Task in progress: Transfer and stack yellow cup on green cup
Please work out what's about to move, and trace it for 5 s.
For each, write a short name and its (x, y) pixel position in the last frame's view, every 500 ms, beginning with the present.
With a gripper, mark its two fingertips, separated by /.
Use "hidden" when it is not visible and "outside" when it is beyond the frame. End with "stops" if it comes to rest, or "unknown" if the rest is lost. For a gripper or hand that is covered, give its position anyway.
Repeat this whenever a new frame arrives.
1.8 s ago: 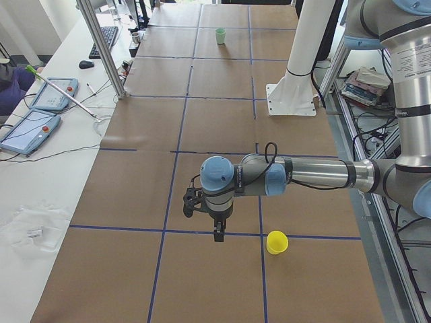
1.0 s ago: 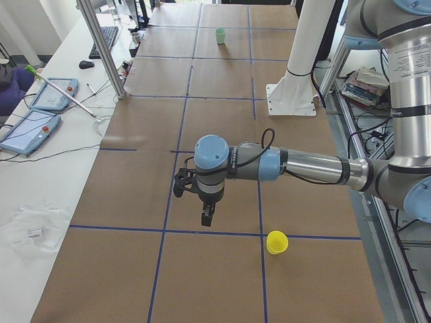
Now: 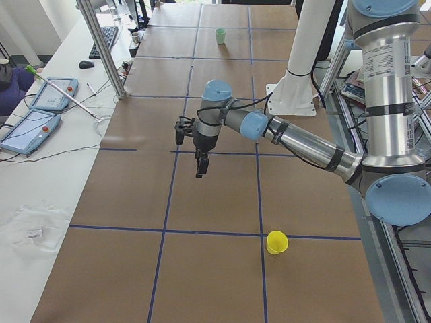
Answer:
yellow cup: (277, 242) (277, 242) (277, 242) (277, 242) (277, 242) (277, 242) (277, 242) (277, 242) (277, 244) (277, 248) (279, 254)
robot's left gripper: (199, 178)/(197, 160) (223, 174)/(213, 162) (250, 187)/(231, 180) (262, 192)/(239, 189) (268, 212)/(246, 209) (278, 224)/(257, 221) (286, 230)/(265, 227) (287, 241)/(265, 238) (288, 252)/(266, 248) (288, 259)/(266, 255) (286, 265)/(269, 262)

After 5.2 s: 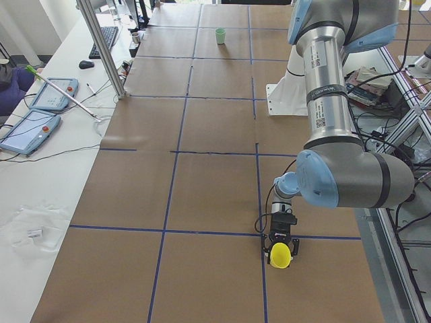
yellow cup: (280, 256) (275, 266) (260, 271) (224, 265) (187, 258) (162, 232) (145, 195) (129, 139) (141, 115) (154, 94) (167, 76)
robot's left gripper: (286, 268)/(269, 265) (285, 280)/(267, 276) (270, 288)/(252, 282) (241, 286)/(223, 278) (196, 276)/(181, 265) (162, 264)/(155, 248) (144, 212)/(147, 194) (126, 154)/(134, 139) (123, 117)/(133, 105) (144, 104)/(150, 93) (165, 82)/(169, 74)
robot's right gripper: (232, 4)/outside (232, 4)/outside (232, 4)/outside (232, 4)/outside (232, 5)/(231, 0) (232, 5)/(231, 0) (232, 5)/(231, 0) (230, 5)/(228, 0) (225, 5)/(223, 2) (220, 5)/(217, 1) (210, 12)/(208, 9)

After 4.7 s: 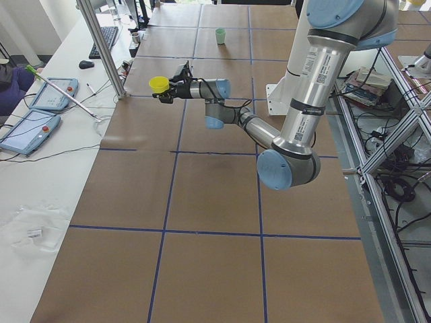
yellow cup: (159, 85) (172, 70) (180, 64) (184, 64) stops
robot's left gripper: (153, 95)/(159, 86) (169, 78)/(173, 70) (174, 74)/(176, 66) (180, 73)/(182, 65) stops
robot's right gripper: (216, 7)/(213, 4) (206, 15)/(204, 11) (199, 22)/(199, 17) (190, 33)/(192, 27) (179, 46)/(183, 39) (181, 53)/(184, 45) (185, 59)/(187, 50) (188, 62)/(189, 54) (188, 63)/(189, 57) (189, 63)/(190, 59) (190, 61)/(190, 61)

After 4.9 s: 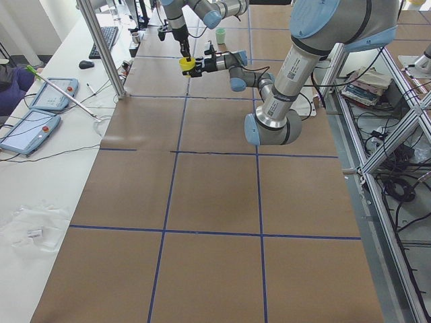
yellow cup: (188, 66) (185, 61) (183, 56) (177, 43) (169, 27) (181, 22) (194, 16) (204, 15) (212, 17) (219, 19) (219, 21)
robot's left gripper: (183, 74)/(184, 67) (183, 74)/(184, 67) (184, 77)/(186, 68) (185, 79)/(187, 70) (184, 79)/(187, 71) (174, 79)/(178, 71) (166, 91)/(171, 81) (168, 107)/(172, 96) (182, 108)/(185, 95) stops
robot's right gripper: (189, 62)/(190, 60) (189, 61)/(189, 60) (186, 54)/(186, 53) (175, 31)/(175, 31) (171, 21)/(171, 21) (182, 20)/(182, 20) (196, 12)/(196, 12) (208, 8)/(208, 8) (216, 10)/(216, 10) (219, 16)/(219, 16) (219, 18)/(219, 18)

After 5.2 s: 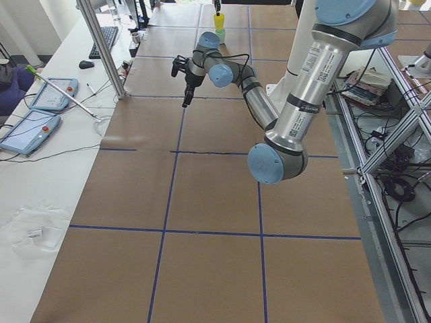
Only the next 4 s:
yellow cup: (219, 22) (219, 26) (219, 31) stops
robot's left gripper: (184, 107)/(187, 95) (184, 107)/(187, 94) (184, 107)/(187, 94) (187, 107)/(190, 95) (184, 122)/(192, 109) (178, 160)/(188, 144) (197, 212)/(204, 190) (208, 234)/(212, 210) (209, 236)/(213, 212)
robot's right gripper: (219, 18)/(219, 18) (218, 19)/(218, 18) (219, 20)/(217, 15) (221, 15)/(218, 9) (227, 5)/outside stops

